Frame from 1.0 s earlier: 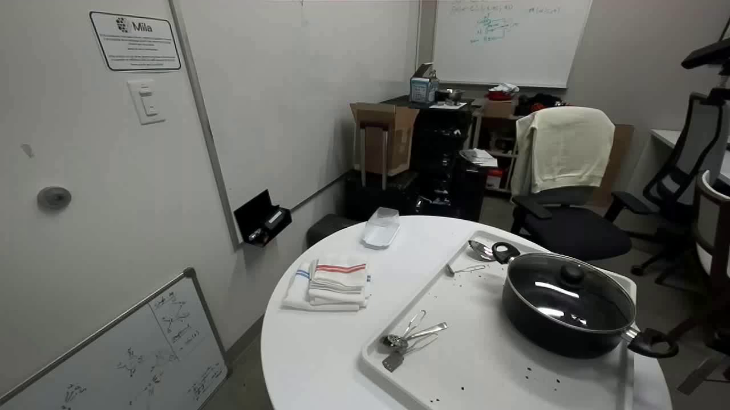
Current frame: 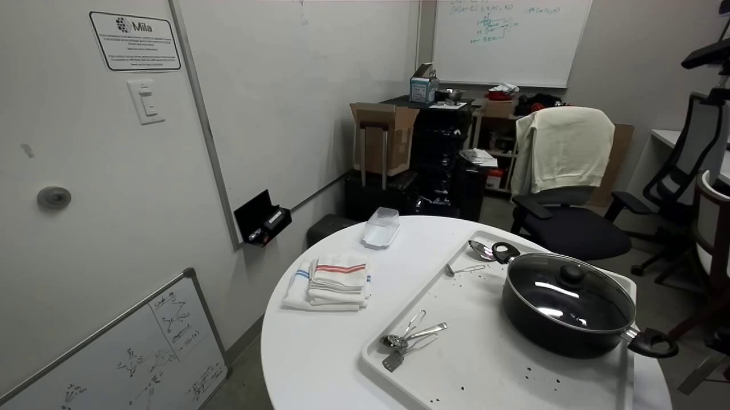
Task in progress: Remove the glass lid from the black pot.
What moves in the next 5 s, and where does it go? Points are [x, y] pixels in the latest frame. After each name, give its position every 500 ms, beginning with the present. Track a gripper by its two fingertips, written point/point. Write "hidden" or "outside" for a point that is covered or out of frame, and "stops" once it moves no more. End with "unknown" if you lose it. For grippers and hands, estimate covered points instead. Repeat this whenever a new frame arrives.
gripper: outside [702, 170]/[695, 184] [653, 194]/[646, 210] [620, 222]/[612, 239] [594, 240]/[584, 258] [578, 253]/[569, 272] [574, 262]/[565, 280] [575, 267]/[566, 285] [571, 273]/[566, 283] [571, 272]/[566, 283] [572, 261]/[568, 272]

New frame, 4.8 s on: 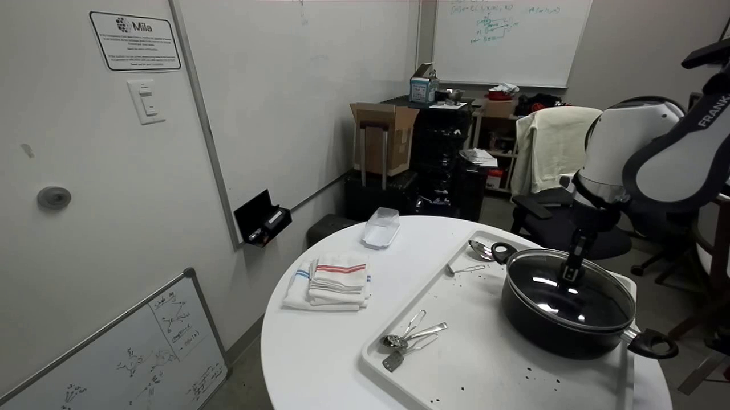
glass lid with black knob: [570, 288] [570, 273] [565, 269] [551, 281] [533, 302] [514, 331] [497, 358] [498, 372] [500, 381] stops
gripper: [572, 268]/[567, 278] [572, 249]/[569, 260] [566, 247]/[564, 258] [552, 255]/[552, 268] [529, 274]/[531, 290] [507, 300]/[513, 319] [492, 326]/[499, 348] [491, 340]/[498, 362] [495, 352]/[503, 375] [496, 354]/[504, 377] [500, 348]/[508, 370]

